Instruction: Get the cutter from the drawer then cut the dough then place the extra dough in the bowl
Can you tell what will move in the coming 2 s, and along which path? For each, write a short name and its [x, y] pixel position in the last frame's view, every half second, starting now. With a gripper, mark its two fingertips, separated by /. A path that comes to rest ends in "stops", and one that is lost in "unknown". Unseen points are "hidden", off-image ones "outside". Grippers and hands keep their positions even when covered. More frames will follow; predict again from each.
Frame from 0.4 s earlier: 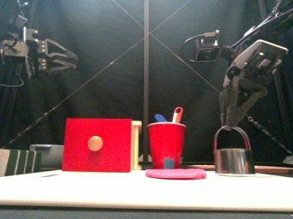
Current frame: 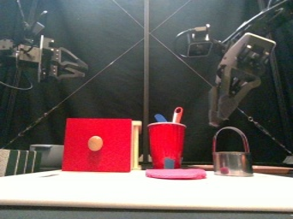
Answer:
robot's left gripper: [77, 74]/[82, 64] [89, 86]/[96, 78] [103, 98]/[106, 95] [116, 128]/[117, 128] [121, 137]/[122, 136]
robot's right gripper: [229, 111]/[217, 122] [167, 75]/[161, 89] [118, 100]/[118, 102] [93, 127]/[94, 127] [91, 149]/[92, 149]

